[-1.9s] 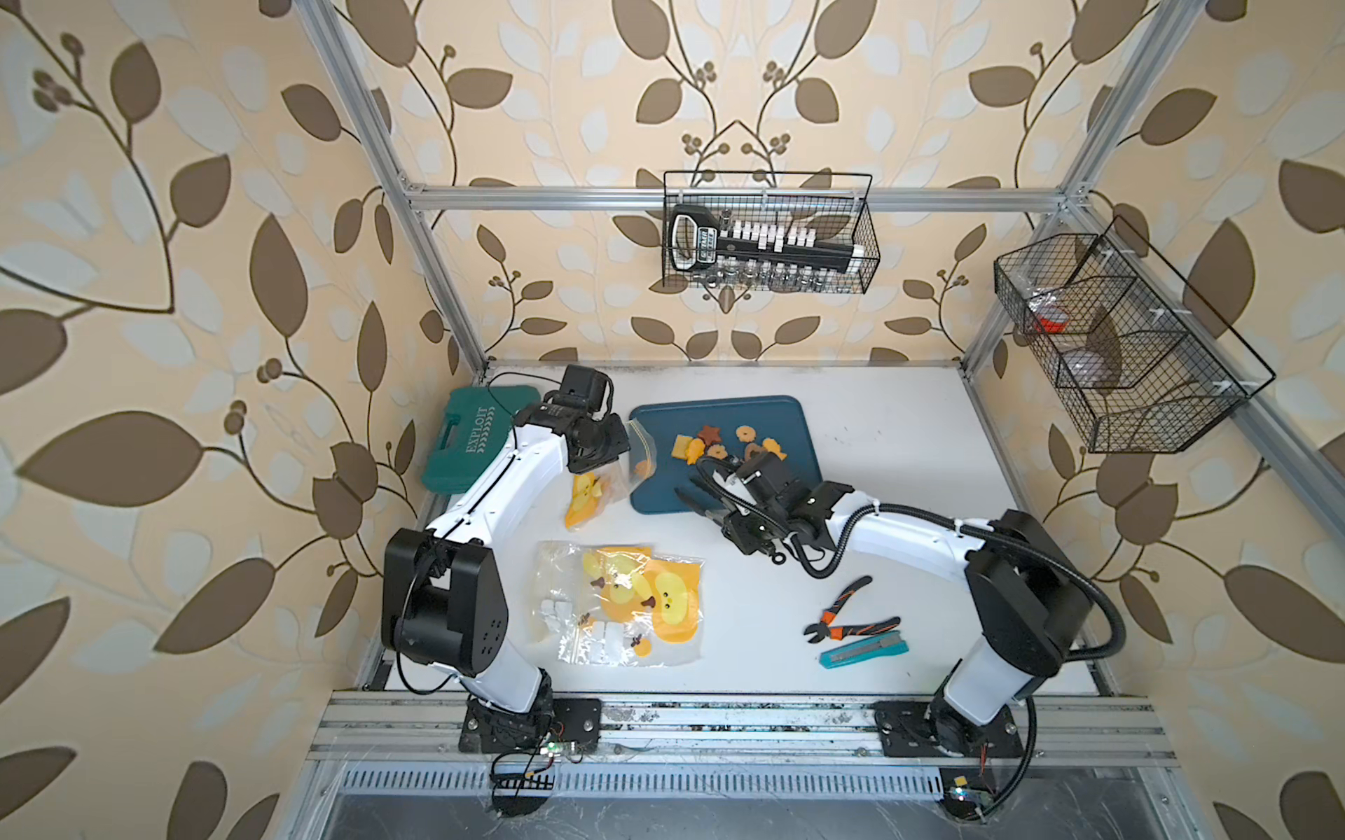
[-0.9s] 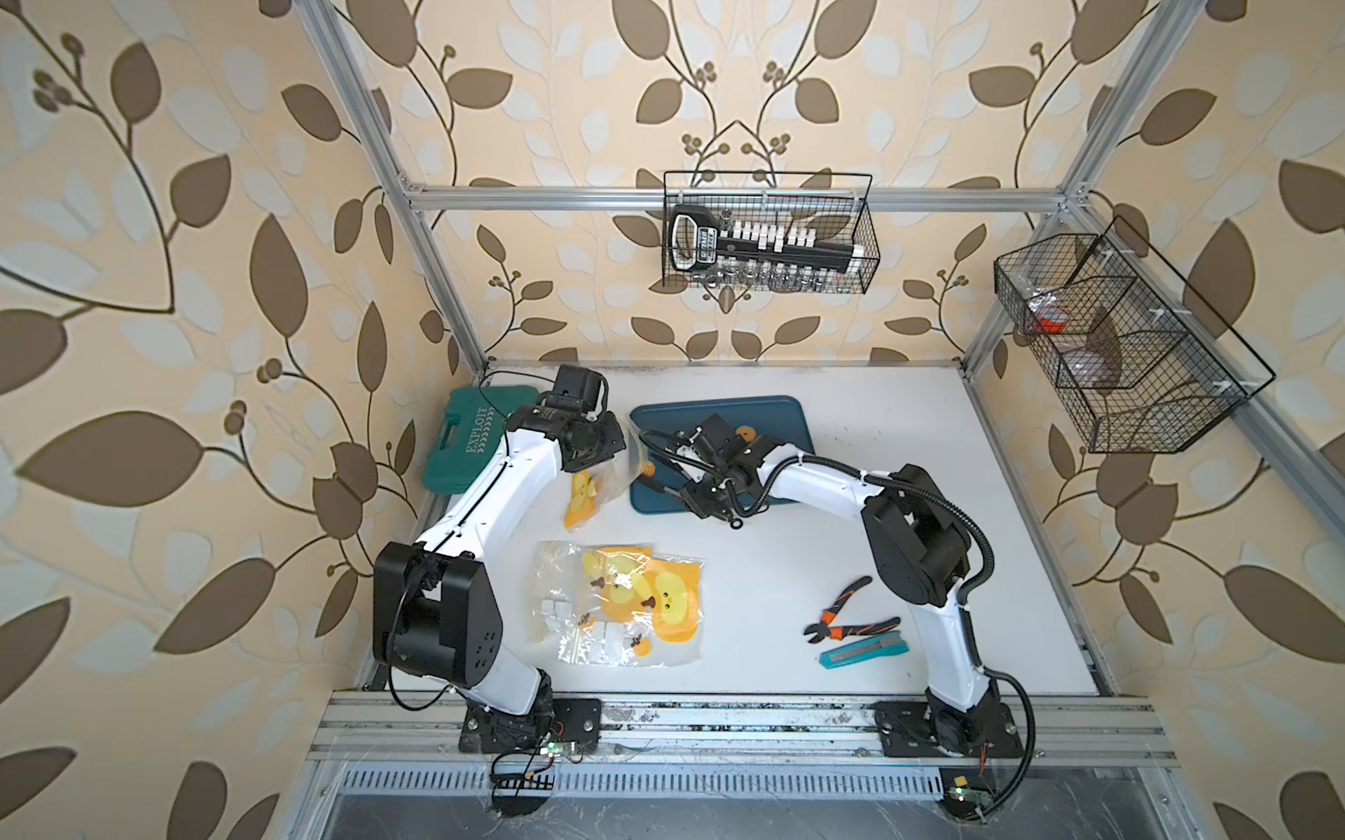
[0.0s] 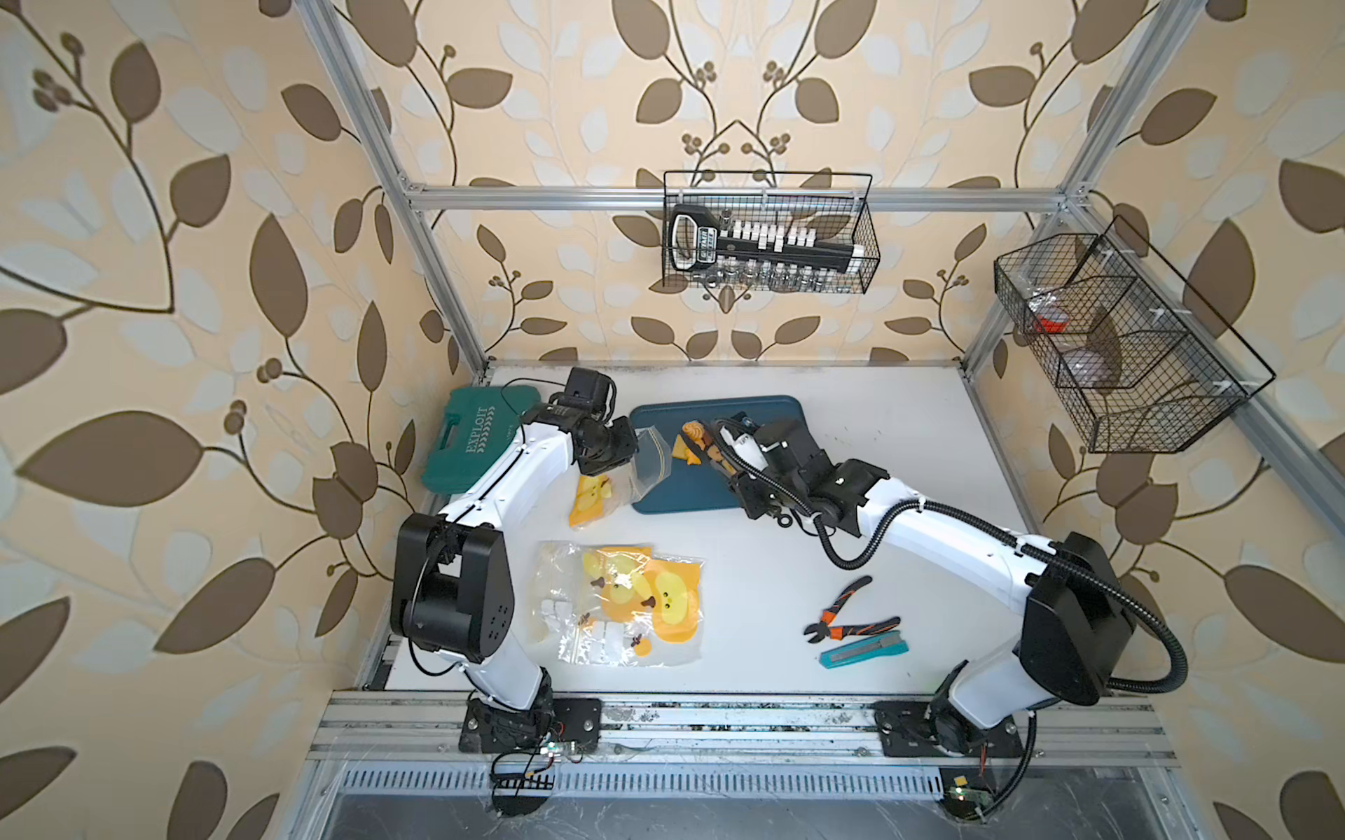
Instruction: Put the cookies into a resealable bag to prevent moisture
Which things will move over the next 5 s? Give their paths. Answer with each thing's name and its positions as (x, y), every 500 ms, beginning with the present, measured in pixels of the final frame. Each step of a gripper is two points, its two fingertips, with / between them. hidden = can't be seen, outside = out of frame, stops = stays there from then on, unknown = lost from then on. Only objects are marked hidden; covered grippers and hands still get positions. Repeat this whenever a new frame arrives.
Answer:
round orange cookie: (693, 430) (649, 466) (617, 486) stops
robot's right gripper: (728, 486)/(741, 477) (703, 506)/(718, 493) (714, 501)/(733, 486) (734, 523)/(752, 512) (718, 510)/(737, 500) (724, 506)/(745, 498) (721, 489)/(738, 483) (738, 494)/(747, 491) (738, 490)/(755, 483) (757, 513)/(781, 505) (758, 515)/(778, 509)

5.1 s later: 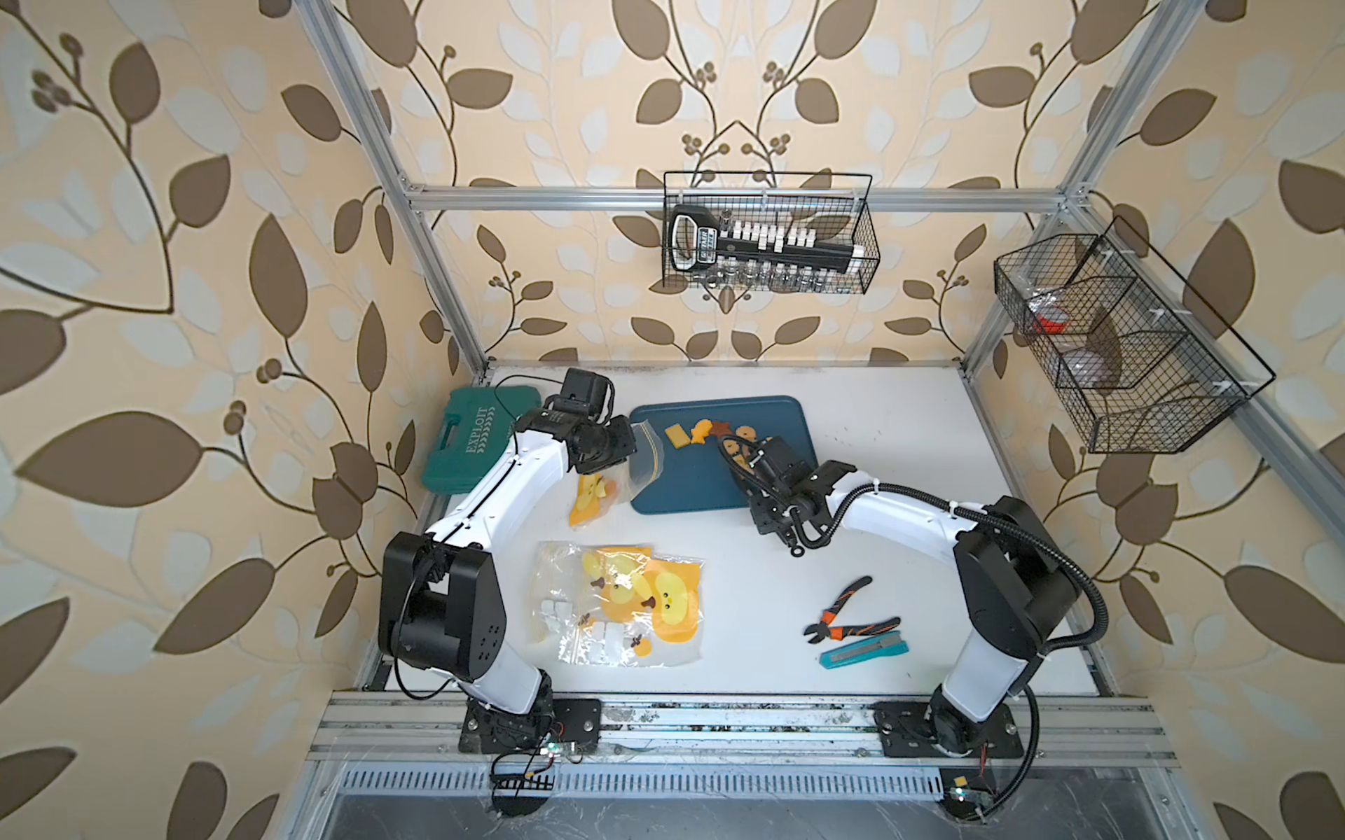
black tongs: (757, 491) (778, 481) (714, 493) (685, 498) (744, 496) (776, 497) (772, 498) (774, 494) (775, 490) (739, 496) (709, 493)
round tan cookie: (746, 449) (759, 443) (670, 456) (628, 481) stops
rectangular yellow cracker: (740, 466) (742, 466) (742, 466) hidden hidden (742, 466) (743, 465) (744, 462) (746, 458) (694, 461) (669, 470)
robot's right gripper: (760, 514)/(776, 509) (767, 495)/(779, 492) (706, 507)/(715, 500) (680, 518)/(698, 501) (719, 519)/(738, 504) (777, 523)/(799, 518) (767, 517)/(793, 509) (761, 516)/(783, 508) (771, 510)/(785, 505) (730, 510)/(742, 502) (699, 513)/(715, 499)

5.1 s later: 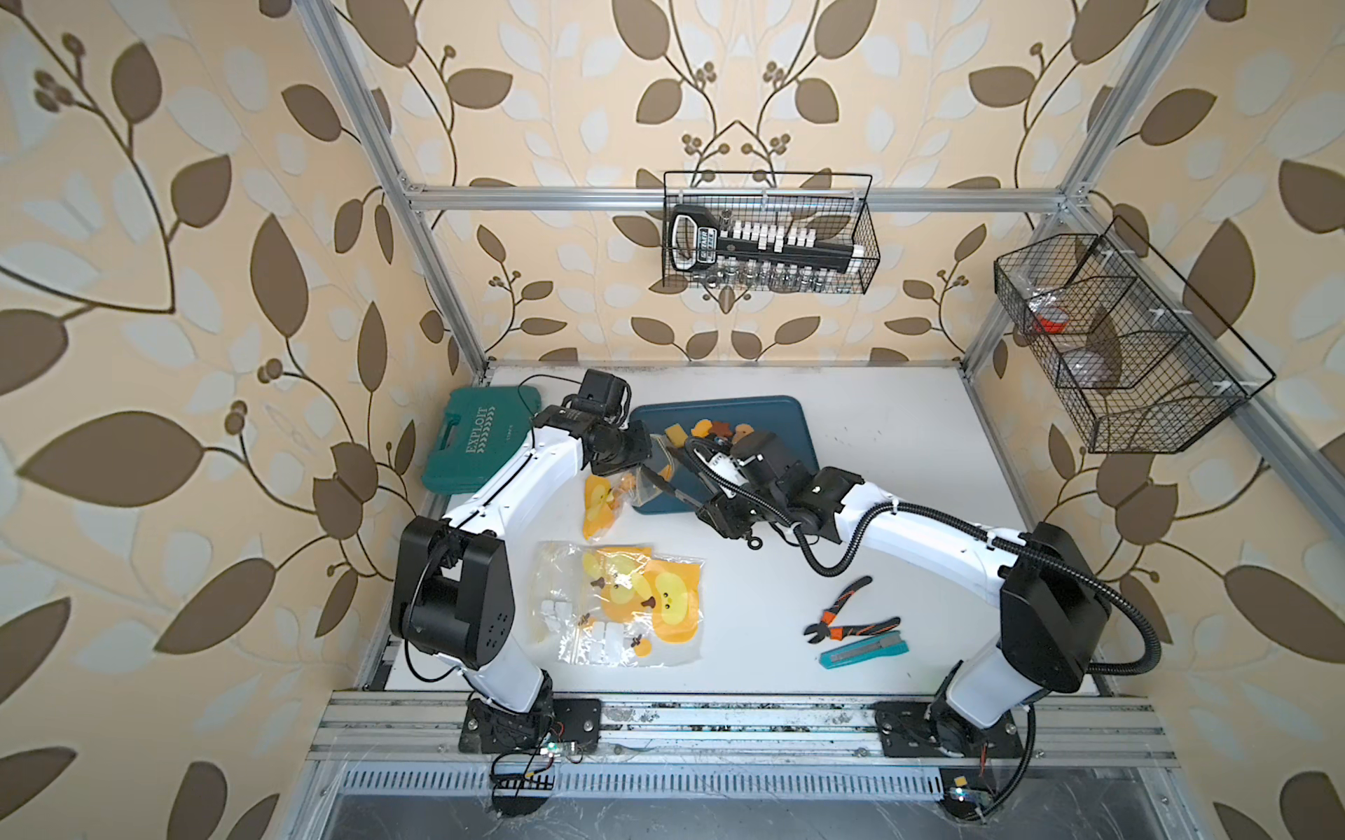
clear resealable bag with yellow print: (624, 481) (628, 483) (628, 479) (626, 477) (687, 456) (747, 532) (750, 549) stops
black tongs: (704, 491) (742, 496) (780, 540) stops
round orange cookie: (612, 498) (612, 498) (612, 496) (612, 493) (677, 466) (739, 574) (736, 586) stops
round tan cookie: (624, 487) (624, 489) (626, 485) (626, 485) (687, 451) (754, 563) (759, 577) stops
rectangular yellow cracker: (666, 472) (654, 481) (639, 487) (637, 485) (691, 470) (752, 539) (752, 546) (752, 549) (752, 556) stops
robot's left gripper: (645, 456)/(645, 456) (645, 456)/(645, 456) (643, 451)/(643, 450) (635, 445)/(635, 445) (684, 429)/(685, 429) (737, 500)/(738, 501) (738, 506)/(747, 507) (705, 506)/(747, 515) (716, 553)/(749, 575) (726, 538)/(739, 551) (732, 544)/(732, 545)
robot's right gripper: (698, 514)/(717, 498) (733, 507)/(755, 494) (771, 552)/(794, 547) (761, 545)/(810, 541) (793, 489)/(848, 488) (801, 488)/(852, 481) (771, 484)/(814, 475) (762, 504)/(798, 496) (778, 494)/(812, 491) (783, 490)/(816, 488) (797, 484)/(829, 483)

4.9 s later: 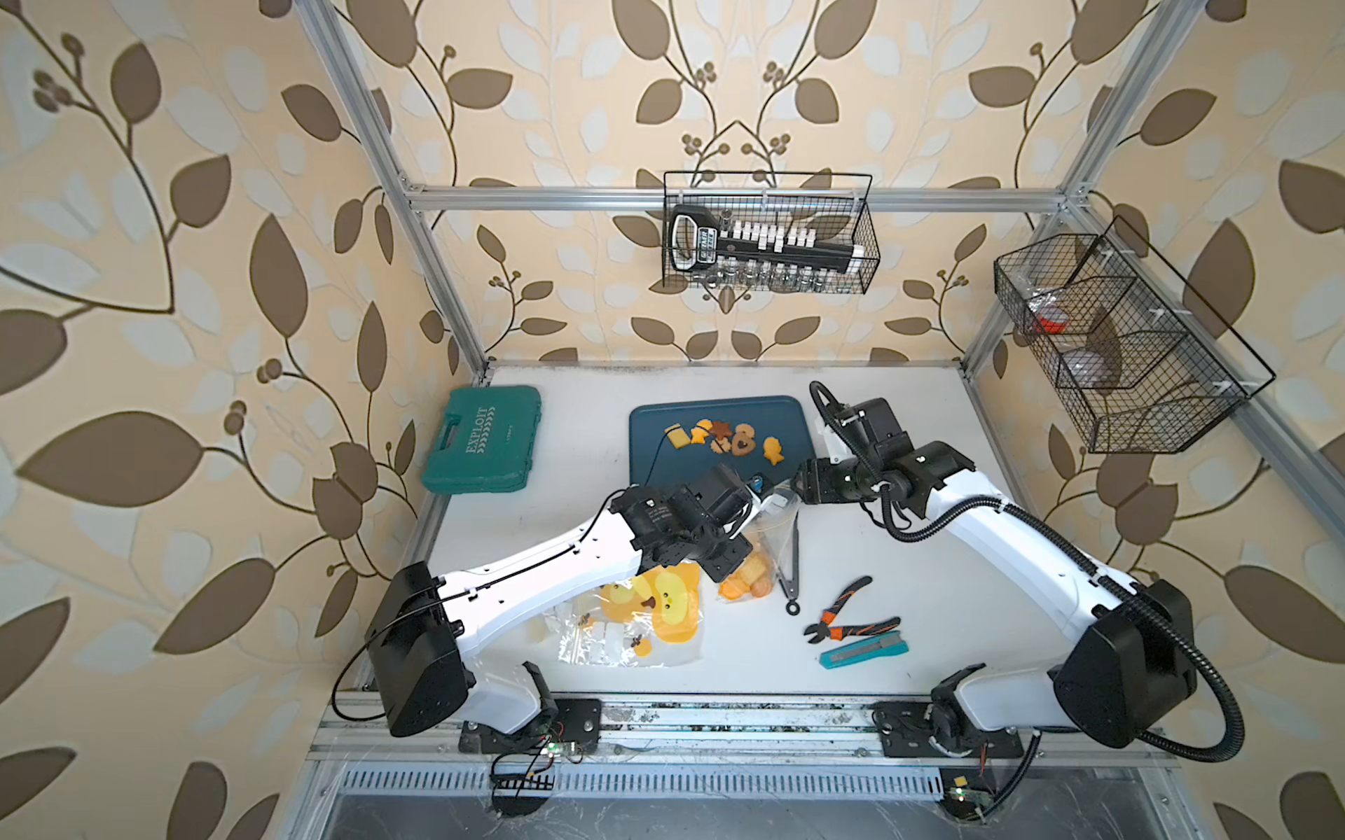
clear resealable bag with yellow print: (754, 546) (748, 540) (725, 542) (726, 555) (719, 557) (719, 559) (720, 558) (729, 555) stops
round orange cookie: (733, 586) (723, 577) (704, 567) (709, 575) (704, 575) stops
round tan cookie: (759, 584) (748, 575) (719, 563) (728, 576) stops
rectangular yellow cracker: (752, 563) (744, 559) (714, 556) (722, 565) (717, 569) (717, 569) (717, 569) stops
robot's left gripper: (733, 544)/(733, 545) (721, 530)/(721, 530) (696, 533)/(696, 534) (696, 523)/(697, 523) stops
robot's right gripper: (792, 485)/(825, 484) (805, 467)/(842, 462) (787, 503)/(817, 478) (767, 547)/(782, 498) (760, 572)/(775, 531) (761, 579)/(779, 537) (756, 566)/(763, 552) (762, 569)/(775, 545) (773, 558)/(779, 549) (777, 555)/(778, 554) (766, 552)/(771, 543)

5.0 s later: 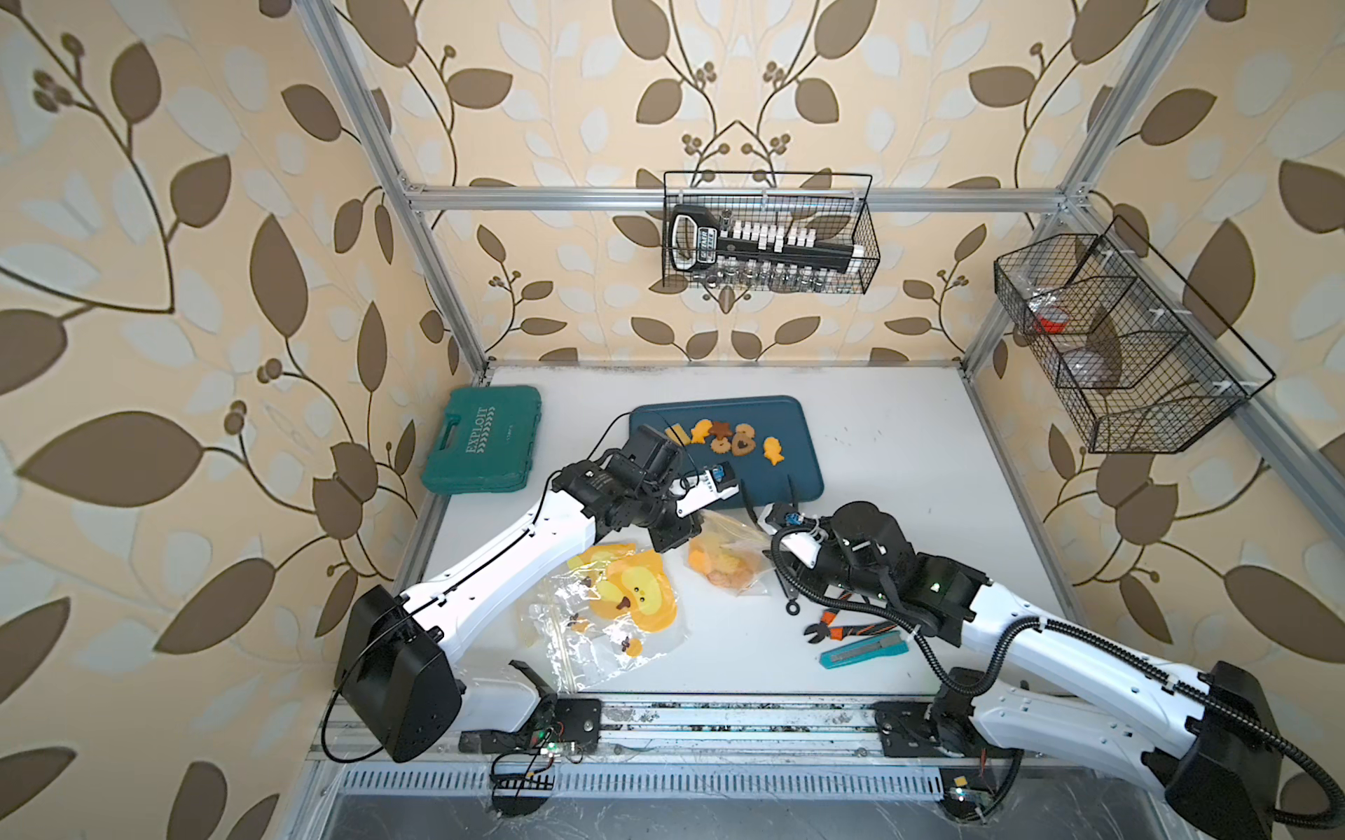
robot's left gripper: (699, 521)/(699, 521) (700, 525)/(701, 526) (703, 528)/(703, 529) (705, 531)/(705, 531) (703, 523)/(707, 535) (706, 530)/(706, 531) (704, 533)/(704, 533) (701, 531)/(702, 531) (701, 529)/(701, 530) (710, 516)/(720, 551) (728, 516)/(734, 536)
robot's right gripper: (765, 553)/(772, 540) (761, 549)/(764, 542) (750, 541)/(752, 539) (742, 541)/(744, 535) (741, 535)/(741, 534) (740, 549)/(754, 518) (736, 535)/(739, 527) (723, 537)/(728, 522) (755, 540)/(769, 517) (768, 538)/(769, 537) (768, 537)/(769, 536)

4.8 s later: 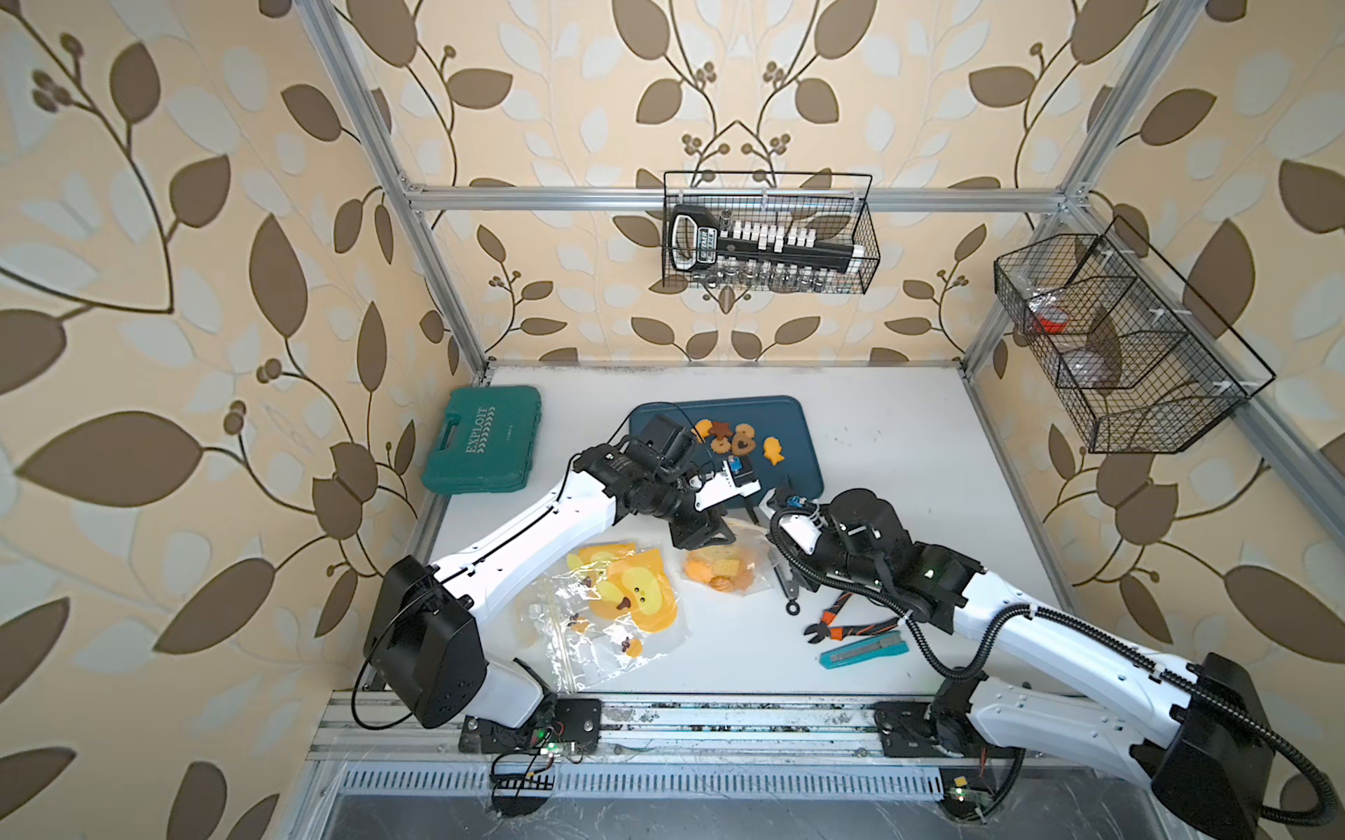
clear resealable bag with yellow print: (727, 556) (727, 556) (727, 556) (727, 556) (727, 556) (731, 548) (752, 513) (824, 440) (897, 435) stops
round orange cookie: (700, 569) (700, 569) (700, 569) (701, 569) (702, 568) (705, 561) (727, 530) (804, 457) (893, 454) stops
round tan cookie: (723, 582) (723, 582) (723, 582) (724, 582) (725, 581) (729, 573) (750, 542) (823, 467) (902, 458) stops
rectangular yellow cracker: (727, 567) (727, 567) (727, 567) (728, 567) (728, 566) (731, 559) (753, 528) (820, 449) (897, 445) stops
robot's left gripper: (726, 517)/(732, 540) (733, 527)/(734, 530) (724, 521)/(724, 524) (712, 530)/(712, 530) (701, 528)/(701, 528) (703, 531)/(704, 532) (664, 450)/(711, 486) (644, 479)/(700, 486) (634, 494)/(690, 500) (584, 509)/(642, 502) (543, 562)/(601, 544)
robot's right gripper: (768, 537)/(768, 537) (768, 536)/(769, 535) (770, 533)/(770, 532) (770, 532)/(771, 531) (771, 531)/(772, 531) (752, 535)/(761, 518) (770, 492)/(770, 491) (857, 410)/(858, 410) (911, 399)/(911, 399) (873, 387)/(926, 386) (693, 527)/(725, 507)

